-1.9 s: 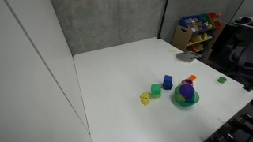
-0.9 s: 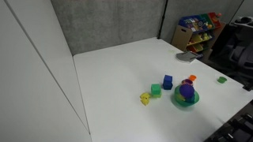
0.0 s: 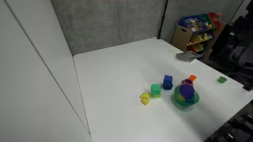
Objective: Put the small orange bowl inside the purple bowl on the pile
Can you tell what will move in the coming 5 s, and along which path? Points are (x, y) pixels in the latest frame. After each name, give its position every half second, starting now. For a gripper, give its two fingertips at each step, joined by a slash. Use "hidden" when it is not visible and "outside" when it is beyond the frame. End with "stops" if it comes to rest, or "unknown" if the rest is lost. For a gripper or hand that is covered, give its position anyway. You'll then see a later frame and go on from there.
gripper: (244, 36)/(231, 40) (242, 46)/(229, 50) (245, 54)/(235, 57) (245, 55)/(235, 58) (240, 62)/(230, 64) (235, 68)/(226, 70) (229, 71)/(220, 73) (225, 76)/(217, 78) (224, 79)/(216, 81) (221, 81)/(217, 82) (217, 80)/(216, 80)

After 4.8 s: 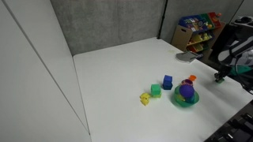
small green bowl: (220, 80) (214, 76) (206, 77) (199, 78) (191, 79) (191, 80) (191, 80) (192, 80) (190, 80) (189, 81) (188, 82)
gripper: (218, 81)/(217, 82) (212, 78)/(211, 78) (201, 75)/(200, 75) (193, 77)/(192, 77) (190, 80)/(189, 80) (189, 81)/(189, 82) (190, 81)/(189, 81) (190, 81)/(189, 81) (189, 81)/(189, 81) (191, 80)/(187, 82) (194, 74)/(186, 80)

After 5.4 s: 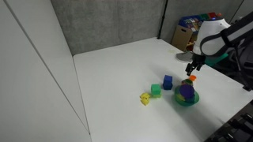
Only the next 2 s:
gripper: (198, 71)/(189, 75) (204, 67)/(195, 70) (218, 59)/(208, 61) (238, 47)/(225, 51) outside/(240, 45)

